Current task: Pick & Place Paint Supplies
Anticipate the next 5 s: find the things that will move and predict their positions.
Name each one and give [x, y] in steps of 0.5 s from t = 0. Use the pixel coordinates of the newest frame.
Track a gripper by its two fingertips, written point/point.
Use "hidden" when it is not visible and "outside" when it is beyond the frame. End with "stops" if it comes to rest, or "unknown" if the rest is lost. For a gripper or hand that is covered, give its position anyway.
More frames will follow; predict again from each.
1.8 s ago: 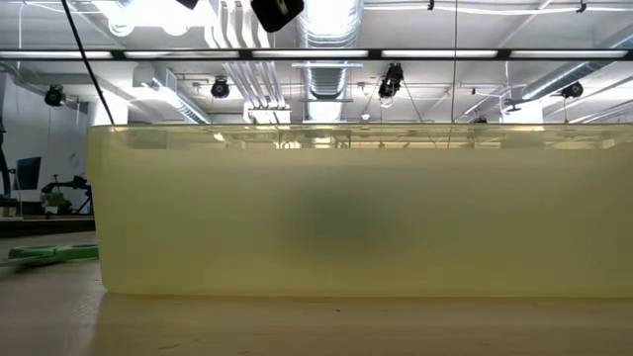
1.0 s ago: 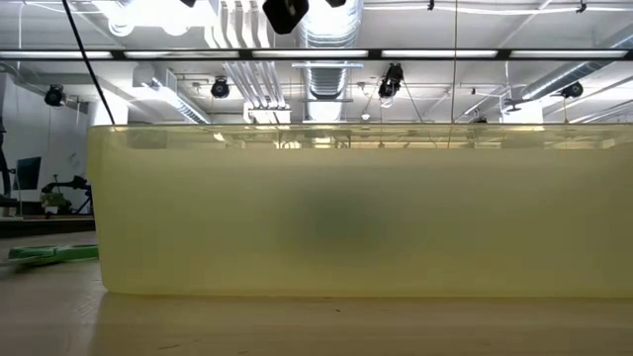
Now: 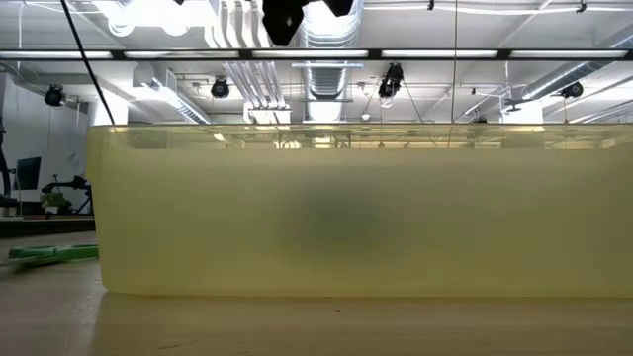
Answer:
dark red tube: hidden hidden hidden [301, 24] [326, 49] [320, 30] [282, 10] hidden hidden hidden hidden
robot's left gripper: outside [301, 27]/outside outside outside [252, 5]/outside [258, 24]/[254, 4] outside outside outside outside outside
robot's right gripper: outside outside outside outside [324, 30]/[330, 40] outside/[332, 2] outside outside outside outside outside

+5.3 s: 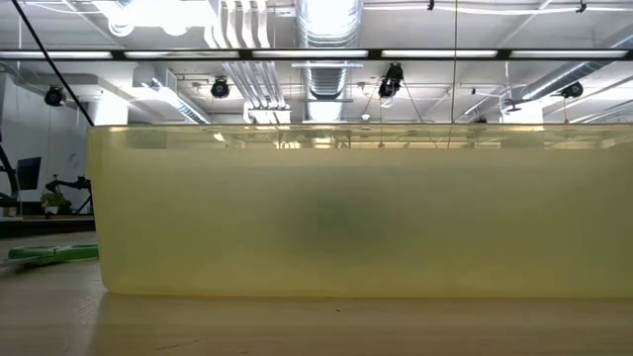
dark red tube: hidden hidden hidden hidden hidden hidden hidden hidden hidden [278, 25] [290, 87]
robot's left gripper: outside outside outside outside outside outside outside outside outside [259, 3]/outside [291, 55]/[277, 50]

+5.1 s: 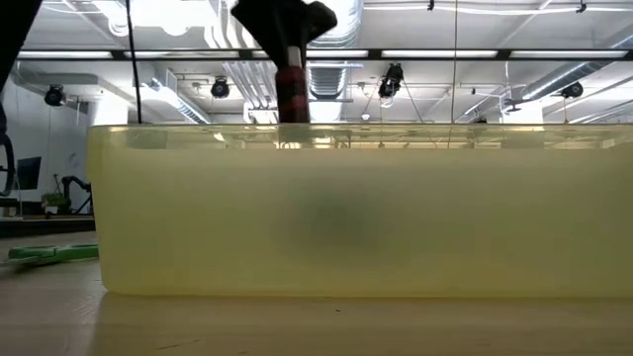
dark red tube: [292, 99] [307, 141] [313, 159] [316, 169] hidden hidden hidden hidden hidden hidden hidden
robot's left gripper: [295, 70]/[281, 65] [310, 108]/[299, 104] [316, 126]/[306, 123] [321, 139]/[310, 136] [317, 157]/[306, 155] [318, 167]/[307, 165] [317, 173]/[307, 171] [321, 177]/[305, 174] [323, 127]/[303, 119] [297, 31]/[293, 16] [254, 15]/outside
robot's right gripper: outside outside outside outside outside outside outside outside outside [486, 23]/[491, 58] [539, 120]/[522, 140]

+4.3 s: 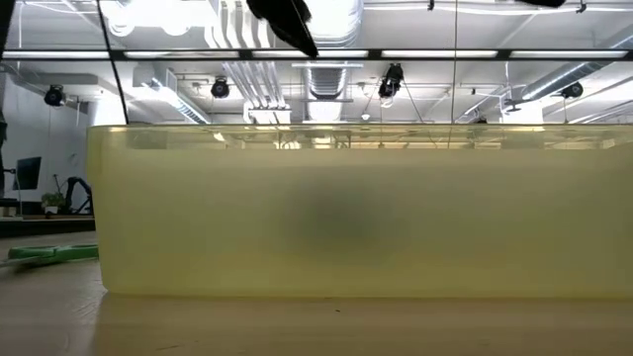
red scissors: hidden hidden hidden hidden hidden hidden hidden hidden hidden [476, 45] [399, 95]
robot's left gripper: [316, 61]/[304, 48] [270, 7]/outside [249, 31]/[247, 13] [254, 33]/[253, 15] [253, 33]/[254, 14] [255, 32]/[256, 12] [255, 32]/[257, 11] [255, 31]/[257, 10] [256, 31]/[258, 10] [258, 28]/[259, 8] [259, 24]/[257, 3]
robot's right gripper: outside [522, 103]/[517, 125] [532, 135]/[517, 150] [520, 179]/[509, 182] [512, 239]/[501, 238] [508, 242]/[497, 241] [514, 266]/[512, 265] [534, 231]/[534, 231] [553, 135]/[553, 135] outside [427, 55]/[427, 56]

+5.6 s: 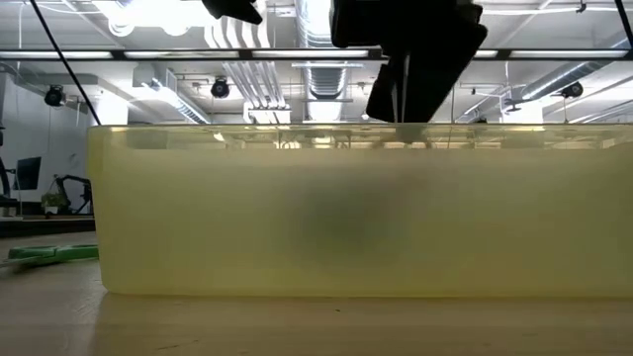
teal scissors: hidden hidden hidden hidden hidden hidden hidden hidden [445, 81] [391, 130] hidden
robot's left gripper: [260, 22]/[254, 1] [255, 25]/[250, 4] [257, 23]/[252, 2] [258, 23]/[253, 2] [263, 18]/outside [263, 18]/outside [263, 18]/outside [262, 19]/outside [259, 23]/outside [239, 34]/[230, 10] [235, 34]/[226, 8]
robot's right gripper: [414, 129]/[410, 135] [616, 65]/[567, 112] outside outside outside outside outside outside [464, 108]/[464, 108] [420, 174]/[420, 174] [443, 190]/[443, 192]

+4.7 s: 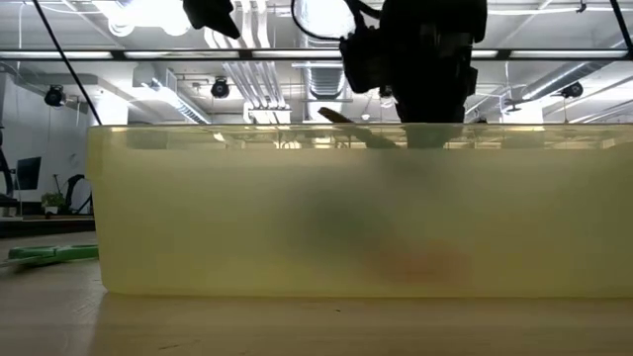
green scissors: [46, 255] [46, 255] [46, 255] [46, 255] [43, 256] [39, 257] [26, 252] [23, 204] [100, 145] [224, 99] hidden
robot's left gripper: [237, 37]/[229, 13] [233, 34]/[224, 8] [132, 84]/[102, 63] [96, 165]/[67, 160] [113, 213]/[84, 213] [107, 251]/[78, 256] [85, 260]/[83, 261] [66, 211]/[65, 211] [131, 125]/[131, 125] [240, 117]/[239, 116] [300, 103]/[294, 96]
robot's right gripper: [419, 177]/[419, 177] [444, 188]/[443, 194] [443, 111]/[445, 129] [453, 110]/[457, 127] [445, 105]/[453, 122] [450, 103]/[456, 121] [451, 103]/[458, 121] [452, 102]/[458, 121] [455, 103]/[462, 121] [482, 107]/[486, 122] [544, 101]/[548, 119]

